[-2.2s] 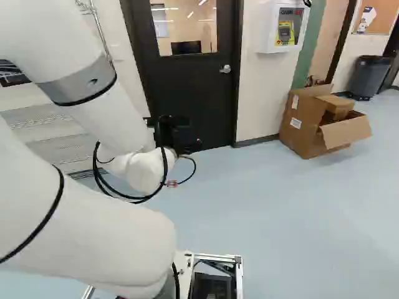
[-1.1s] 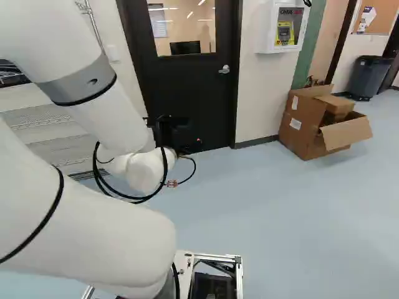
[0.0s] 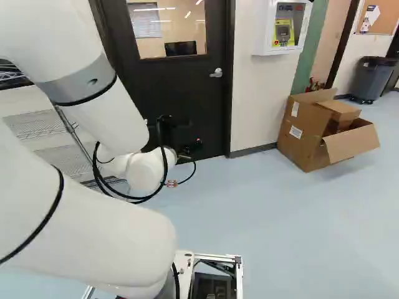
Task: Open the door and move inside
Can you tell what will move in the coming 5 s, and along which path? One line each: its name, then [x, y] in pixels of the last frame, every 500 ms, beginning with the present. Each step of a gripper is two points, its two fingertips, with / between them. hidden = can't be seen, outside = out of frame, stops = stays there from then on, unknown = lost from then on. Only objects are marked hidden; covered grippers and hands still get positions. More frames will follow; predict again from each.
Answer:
dark door with window and lever handle: [175, 74] [169, 76] [163, 78] [160, 82] [164, 84] [163, 87] [158, 90] [154, 93] stops
black two-finger gripper: [166, 141]/[199, 141] [166, 141]/[199, 141] [166, 141]/[199, 141] [166, 141]/[199, 141] [166, 141]/[199, 141] [166, 141]/[199, 141] [166, 141]/[199, 141] [166, 141]/[199, 141] [166, 139]/[199, 140] [167, 131]/[200, 132] [168, 121]/[200, 122]

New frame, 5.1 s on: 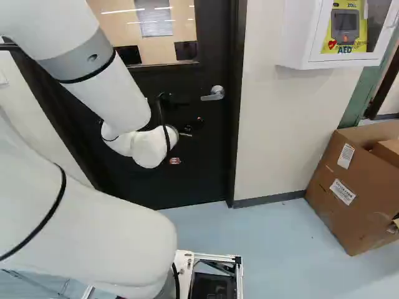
black two-finger gripper: [168, 119]/[200, 120] [171, 108]/[201, 108] [174, 97]/[201, 98] [178, 90]/[203, 90] [182, 87]/[207, 88] [186, 92]/[210, 94] [190, 98]/[213, 100] [191, 104]/[214, 105] [192, 106]/[215, 108] [193, 107]/[215, 110] [193, 108]/[214, 113]

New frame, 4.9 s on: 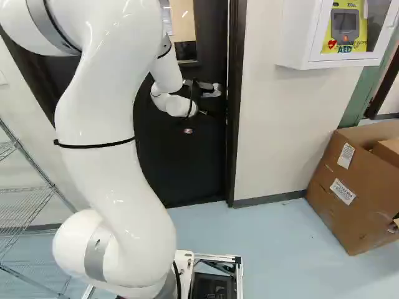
dark door with window and lever handle: [152, 92] [151, 92] [149, 91] [148, 91] [145, 90] [143, 89] [140, 87] stops
black two-finger gripper: [193, 108]/[214, 113] [191, 107]/[212, 112] [187, 105]/[207, 110] [181, 103]/[200, 107] [175, 101]/[193, 104] [171, 101]/[190, 104] [170, 101]/[188, 103] [170, 101]/[189, 104] [171, 102]/[191, 105] [172, 103]/[193, 106] [174, 105]/[197, 107]

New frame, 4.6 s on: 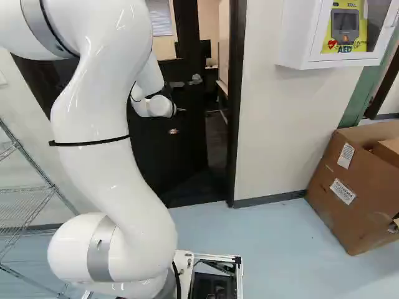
dark door with window and lever handle: [138, 87] [138, 87] [138, 87] [138, 87] [138, 87] [138, 87] [137, 87] [136, 87] [144, 88] [166, 89] [168, 91]
black two-finger gripper: [173, 103]/[194, 106] [175, 105]/[197, 107] [177, 107]/[201, 109] [179, 109]/[204, 111] [181, 112]/[207, 114] [184, 116]/[211, 118] stops

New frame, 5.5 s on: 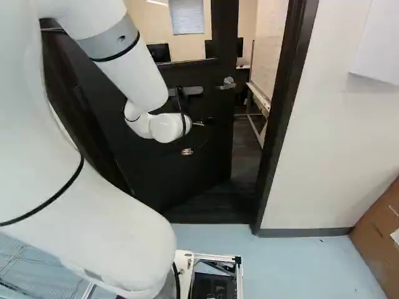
dark door with window and lever handle: [165, 93] [162, 95] [159, 98] [157, 101] [156, 103] [153, 102] [149, 100] [144, 99] [137, 98] [130, 97] [124, 96]
black two-finger gripper: [185, 117]/[212, 119] [185, 117]/[212, 119] [185, 117]/[212, 119] [185, 117]/[212, 119] [185, 117]/[212, 119] [181, 115]/[207, 117] [176, 112]/[202, 114] [171, 109]/[195, 111] [165, 107]/[188, 109] [159, 106]/[181, 108] [153, 105]/[175, 107]

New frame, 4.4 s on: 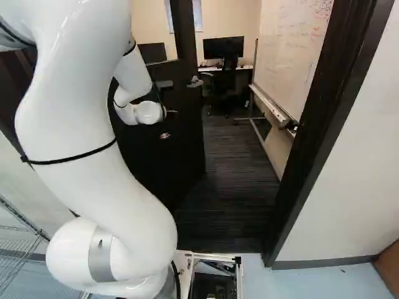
dark door with window and lever handle: [132, 97] [125, 96] [119, 96] [113, 95] [105, 95] [99, 96] [95, 96] stops
black two-finger gripper: [160, 106]/[183, 108] [154, 105]/[176, 107] [149, 104]/[169, 106] [143, 103]/[163, 105] [136, 103]/[156, 105] [132, 103]/[152, 105] [131, 103]/[151, 105] [133, 103]/[153, 105] [140, 103]/[160, 105] [148, 103]/[168, 105] [156, 103]/[176, 105]

